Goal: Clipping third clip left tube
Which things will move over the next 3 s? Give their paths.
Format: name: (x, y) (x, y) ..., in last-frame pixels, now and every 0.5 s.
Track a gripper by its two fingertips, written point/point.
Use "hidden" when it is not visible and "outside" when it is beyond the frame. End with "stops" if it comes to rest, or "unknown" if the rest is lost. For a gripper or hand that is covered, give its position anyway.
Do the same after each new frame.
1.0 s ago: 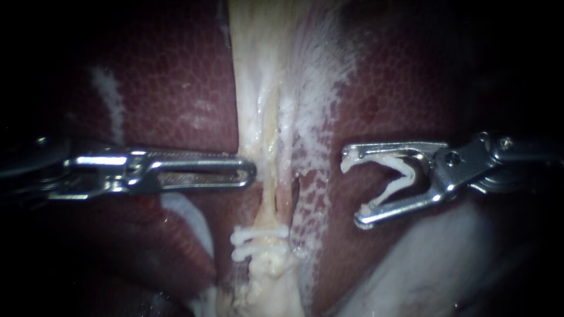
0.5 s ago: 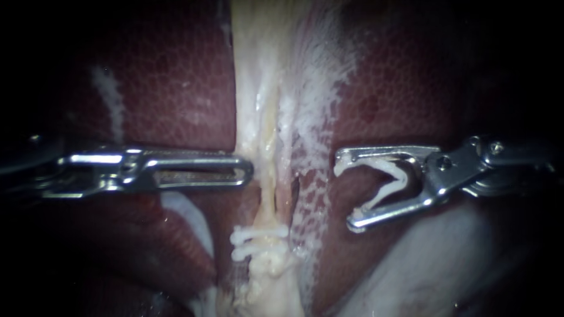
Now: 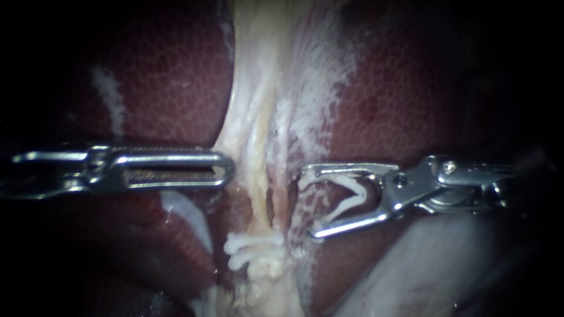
white surgical clip: (336, 198) (295, 206) (272, 224) (253, 232) (230, 232) (231, 216) (235, 205)
pale yellow tissue tube: (257, 187) (251, 188) (245, 185) (237, 187) (237, 185) (241, 181) (244, 178)
left gripper: (233, 166)/(232, 173) (223, 172)/(221, 179) (216, 159)/(214, 167) stops
right gripper: (301, 172)/(311, 236) (263, 179)/(270, 242) (251, 195)/(246, 258) (232, 204)/(226, 266) (197, 209)/(210, 268) (198, 193)/(210, 252) (203, 184)/(210, 237)

